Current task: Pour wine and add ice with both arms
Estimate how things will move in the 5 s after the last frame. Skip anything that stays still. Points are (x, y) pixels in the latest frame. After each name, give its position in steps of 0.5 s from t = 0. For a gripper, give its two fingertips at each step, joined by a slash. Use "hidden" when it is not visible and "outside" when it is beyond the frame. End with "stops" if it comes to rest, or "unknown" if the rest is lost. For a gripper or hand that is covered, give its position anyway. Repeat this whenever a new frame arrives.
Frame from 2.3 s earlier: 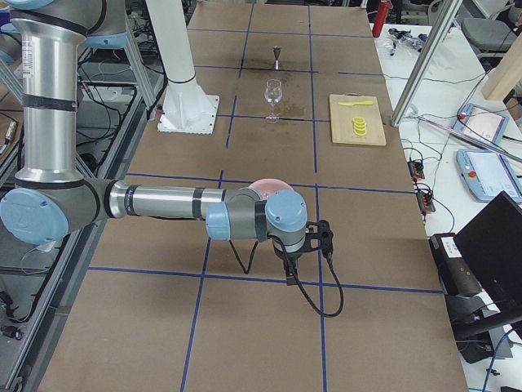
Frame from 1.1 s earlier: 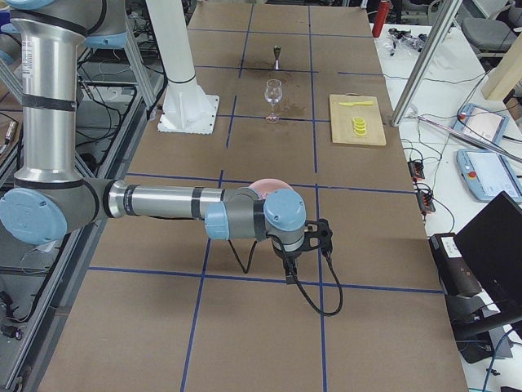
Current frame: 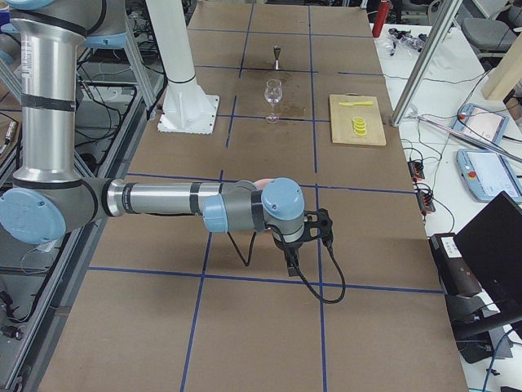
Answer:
robot's left gripper: outside/(301, 1) (290, 7)/(288, 14) (277, 20)/(277, 27) (266, 32)/(267, 39) (261, 41)/(263, 49) (265, 47)/(267, 55) (269, 51)/(270, 60) (269, 53)/(270, 62) (269, 58)/(270, 67) (271, 57)/(272, 66) (274, 55)/(275, 64)
robot's right gripper: (290, 239)/(294, 269) (289, 239)/(293, 269) (284, 244)/(287, 274) (287, 241)/(288, 271) (289, 233)/(290, 263) (291, 223)/(290, 252) (291, 217)/(289, 245) (291, 216)/(289, 245) (292, 209)/(289, 237) (291, 198)/(289, 225) (291, 193)/(288, 220)

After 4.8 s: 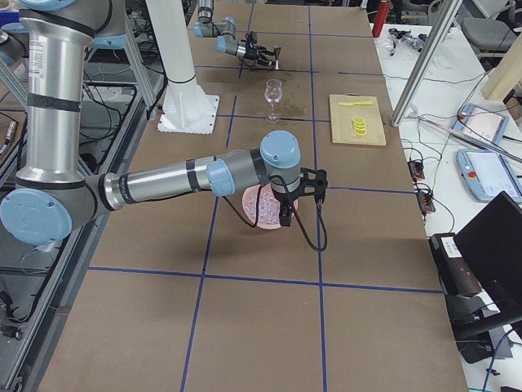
steel jigger: (277, 58) (277, 58) (277, 58) (277, 58) (277, 58) (277, 59) (278, 58) (279, 57) (283, 53) (287, 48) (290, 45)
robot's left gripper: (273, 55)/(274, 64) (275, 56)/(276, 64) (277, 55)/(278, 63) (279, 56)/(280, 61) (279, 57)/(280, 61) (280, 61)/(281, 64) (281, 61)/(281, 63) (282, 59)/(283, 61) (285, 56)/(286, 58) (291, 49)/(291, 52) (297, 45)/(297, 48)
robot's right gripper: (291, 194)/(288, 221) (290, 190)/(287, 216) (290, 187)/(287, 213) (289, 187)/(286, 213) (289, 187)/(286, 213) (289, 188)/(286, 214) (289, 188)/(286, 214) (289, 187)/(286, 214) (289, 185)/(286, 211) stops

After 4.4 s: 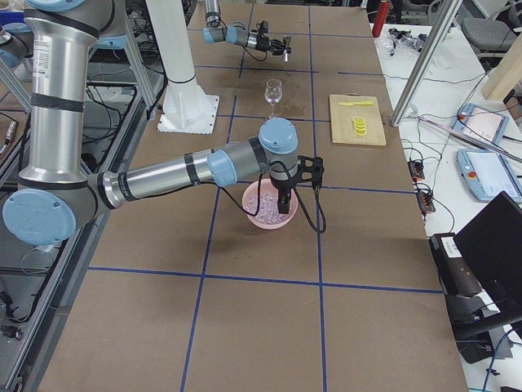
steel jigger: (286, 49) (289, 46) (292, 43) (292, 43) (289, 46) (284, 52) (279, 59) stops
robot's left gripper: (290, 51)/(290, 53) (296, 46)/(297, 48) (298, 43)/(298, 46) (298, 42)/(298, 45) (295, 49)/(294, 52) (290, 58)/(289, 61) (284, 63)/(283, 66) (280, 67)/(278, 71) (281, 66)/(279, 69) (282, 61)/(281, 66) (283, 62)/(282, 66)

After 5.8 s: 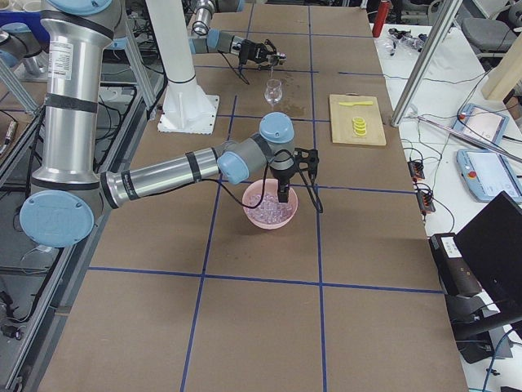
steel jigger: (277, 59) (277, 58) (277, 57) (277, 56) (276, 55) (276, 55) (276, 53) (277, 50) (281, 47) (285, 44) (288, 40)
robot's left gripper: (284, 59)/(282, 64) (284, 58)/(283, 62) (284, 57)/(283, 61) (284, 56)/(283, 60) (282, 56)/(281, 60) (281, 56)/(280, 60) (282, 55)/(281, 60) (284, 52)/(282, 56) (285, 48)/(284, 52) (289, 47)/(288, 51) (292, 45)/(291, 48)

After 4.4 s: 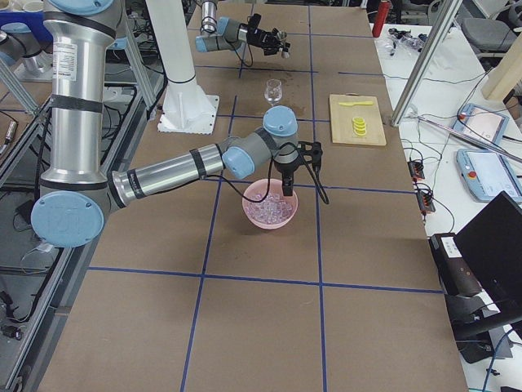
steel jigger: (284, 45) (288, 40) (291, 36) (291, 30) (292, 24) (292, 19) stops
robot's left gripper: (289, 47)/(287, 51) (291, 46)/(290, 49) (295, 39)/(294, 42) (295, 35)/(294, 37) (295, 25)/(294, 27) stops
robot's right gripper: (290, 170)/(290, 193) (291, 170)/(290, 193) (290, 169)/(289, 192) (289, 170)/(288, 193) (284, 176)/(283, 198) (277, 184)/(277, 204) (274, 189)/(273, 210) (273, 194)/(271, 214) (273, 198)/(272, 214) (273, 203)/(272, 213) (273, 201)/(273, 206)

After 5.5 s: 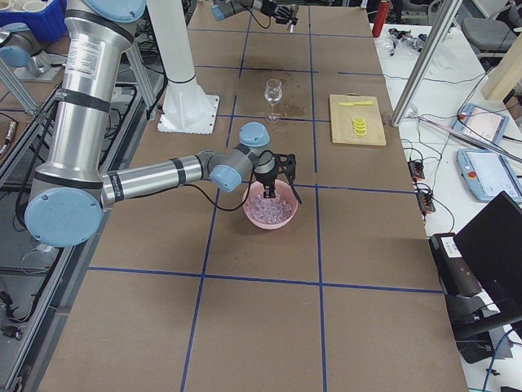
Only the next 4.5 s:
steel jigger: (293, 19) (291, 25) (288, 32) (284, 39) (279, 46) (277, 51) (276, 54) (276, 57) stops
clear ice cube: (270, 197) (271, 186) (272, 175) (272, 165) (272, 155) (273, 144) (276, 134) (277, 129) stops
robot's left gripper: (296, 24)/(296, 26) (296, 29)/(295, 31) (291, 34)/(291, 36) (286, 42)/(286, 44) (282, 50)/(282, 52) (281, 52)/(281, 54) (280, 55)/(279, 57) (279, 57)/(279, 59) stops
robot's right gripper: (274, 188)/(274, 193) (276, 178)/(276, 183) (276, 171)/(276, 176) (275, 160)/(274, 165) (275, 147)/(275, 153) (279, 128)/(279, 134) (282, 119)/(282, 125) stops

